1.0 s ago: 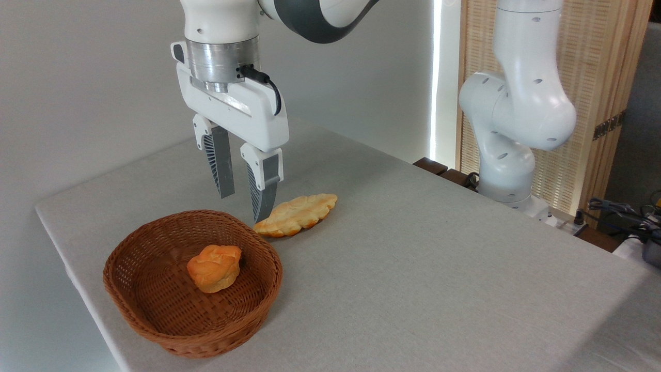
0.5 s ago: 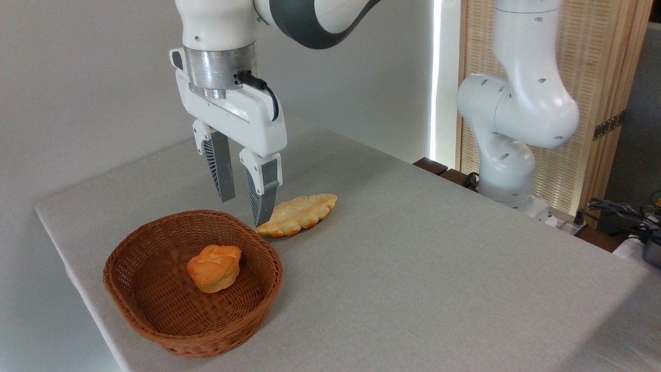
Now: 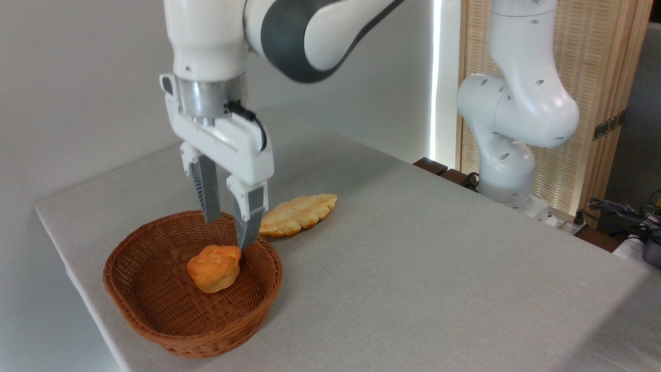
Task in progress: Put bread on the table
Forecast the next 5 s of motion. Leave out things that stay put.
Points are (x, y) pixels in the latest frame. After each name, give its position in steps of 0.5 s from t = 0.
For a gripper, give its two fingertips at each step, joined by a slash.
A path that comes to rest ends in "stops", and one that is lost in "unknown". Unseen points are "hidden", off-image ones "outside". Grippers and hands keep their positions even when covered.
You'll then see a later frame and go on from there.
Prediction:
round orange bread roll: (214, 268) (214, 268) (214, 268) (214, 268) (215, 268) (214, 268) (212, 260) (219, 232) (278, 213) (306, 227) (314, 239)
robot gripper: (212, 220)/(246, 248) (208, 234)/(238, 262) (204, 248)/(231, 275) (202, 260)/(225, 286) (204, 261)/(224, 286) (204, 261)/(223, 284) (203, 256)/(218, 272) (209, 226)/(225, 242) (268, 207)/(287, 222) (294, 222)/(315, 239) (281, 216)/(308, 241)

